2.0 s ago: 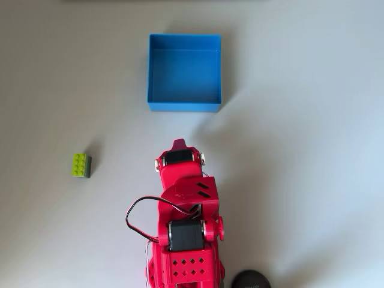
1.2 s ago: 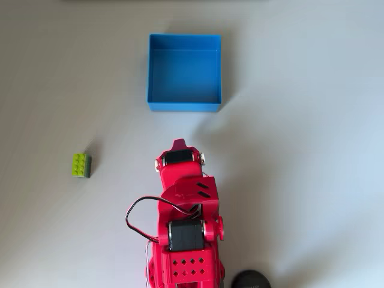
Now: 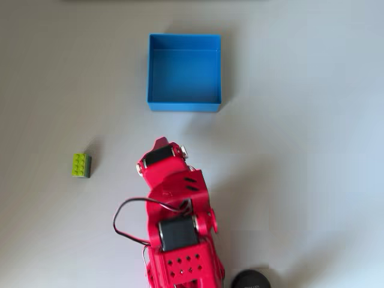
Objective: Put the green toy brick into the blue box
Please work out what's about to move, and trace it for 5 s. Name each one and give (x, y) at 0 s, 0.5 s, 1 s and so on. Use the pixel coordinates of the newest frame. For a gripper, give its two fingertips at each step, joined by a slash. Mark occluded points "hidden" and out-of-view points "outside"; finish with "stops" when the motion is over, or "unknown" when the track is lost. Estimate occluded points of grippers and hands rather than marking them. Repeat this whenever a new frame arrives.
red robot gripper: (161, 139)/(163, 145) (146, 136)/(148, 141) (124, 128)/(127, 133) (105, 131)/(110, 140) (87, 136)/(96, 157) (78, 140)/(89, 169) (72, 143)/(85, 176) (76, 142)/(88, 174) (82, 148)/(91, 177) (80, 154)/(85, 175) (62, 142)/(68, 162)

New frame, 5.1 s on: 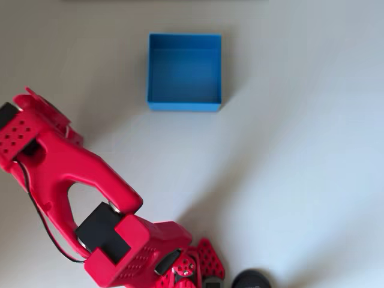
red robot gripper: (58, 139)/(64, 159) (58, 107)/(66, 126) (80, 71)/(91, 89) (131, 50)/(138, 70) (172, 45)/(177, 65) (174, 60)/(180, 81) (172, 54)/(179, 81) (166, 47)/(173, 73) (158, 59)/(163, 81) (166, 105)/(168, 116) (175, 141)/(176, 148)

